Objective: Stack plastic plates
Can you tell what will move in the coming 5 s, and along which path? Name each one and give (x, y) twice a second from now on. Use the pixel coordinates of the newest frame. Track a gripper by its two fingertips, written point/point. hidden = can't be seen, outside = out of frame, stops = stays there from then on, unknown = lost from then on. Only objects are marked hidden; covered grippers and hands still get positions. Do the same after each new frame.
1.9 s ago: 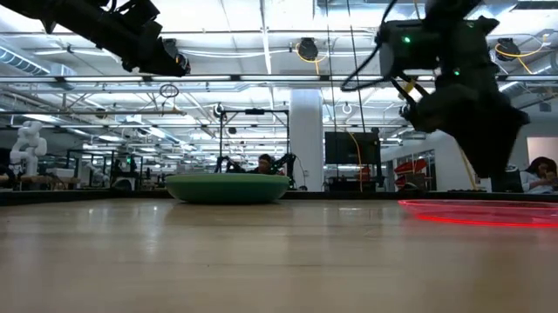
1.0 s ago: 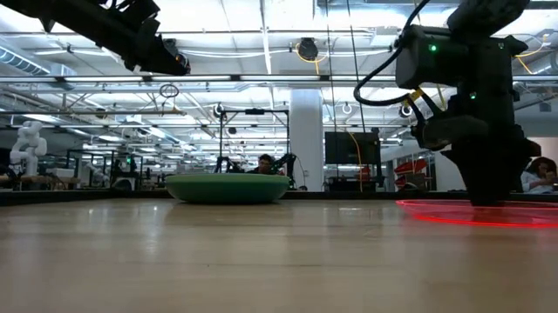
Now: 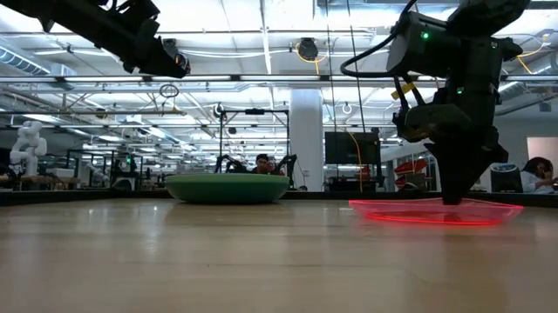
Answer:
translucent pink plastic plate: (436, 211) (376, 165) (316, 119) (281, 100) (263, 99) (244, 98) (240, 134) (236, 157) (236, 167) (236, 176) (232, 176)
robot's left gripper: (184, 75)/(186, 74) (188, 70)/(189, 68) (208, 57)/(208, 53) (224, 72)/(224, 69) (203, 62)/(205, 62) (182, 41)/(185, 42) (178, 48)/(180, 49) (177, 51)/(179, 52) stops
robot's right gripper: (447, 206)/(448, 206) (396, 174)/(396, 174) (336, 108)/(336, 108) (322, 67)/(322, 67) (301, 60)/(301, 60) (274, 92)/(274, 92) (261, 126)/(261, 126) (268, 157)/(268, 157) (267, 156)/(271, 159) (260, 150)/(268, 156) (267, 157)/(270, 156)

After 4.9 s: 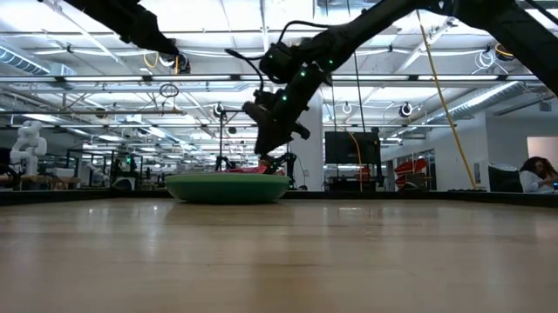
translucent pink plastic plate: (235, 176) (219, 177) hidden hidden hidden hidden hidden hidden hidden hidden hidden
robot's left gripper: (177, 52)/(179, 53) (175, 56)/(177, 57) (175, 56)/(178, 57) (183, 50)/(185, 49) (180, 53)/(181, 49) (179, 18)/(177, 12) outside outside stops
robot's right gripper: (256, 153)/(261, 154) (262, 165)/(262, 165) (258, 159)/(258, 159) (268, 110)/(268, 110) (323, 38)/(323, 38) (434, 75)/(434, 75) outside outside outside outside outside

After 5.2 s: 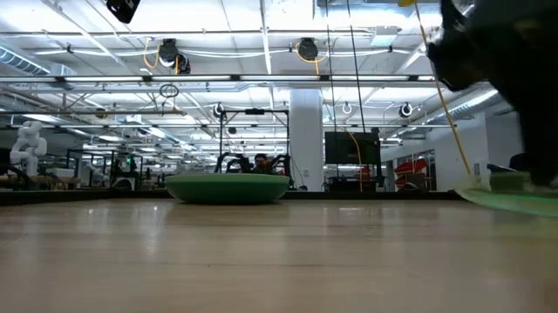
translucent lime plastic plate: (541, 195) (454, 166) (367, 137) (291, 115) (262, 121) (232, 133) (225, 158) (223, 174) stops
robot's left gripper: outside outside outside (169, 3)/outside (162, 13)/(163, 11) (158, 27)/(160, 25) (157, 32)/(158, 30) (155, 36)/(157, 34) (151, 55)/(150, 53) (123, 23)/(119, 18) (119, 20)/(115, 14)
robot's right gripper: (546, 186)/(546, 186) (410, 140)/(410, 140) (336, 117)/(336, 117) (305, 96)/(305, 96) (282, 118)/(282, 118) (250, 129)/(250, 129) (249, 160)/(249, 160) (242, 157)/(240, 155) (244, 144)/(242, 143) (295, 121)/(295, 121) (361, 85)/(361, 85)

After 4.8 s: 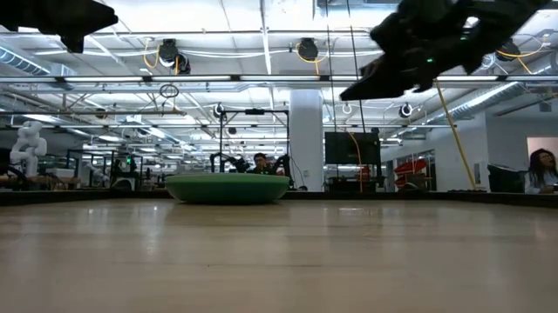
robot's left gripper: (119, 19)/(115, 13) (119, 20)/(115, 15) (129, 53)/(126, 49) (132, 48)/(126, 42) (136, 71)/(132, 66) stops
robot's right gripper: (337, 97)/(337, 97) (393, 79)/(393, 79) (416, 90)/(416, 90) (423, 105)/(423, 105) stops

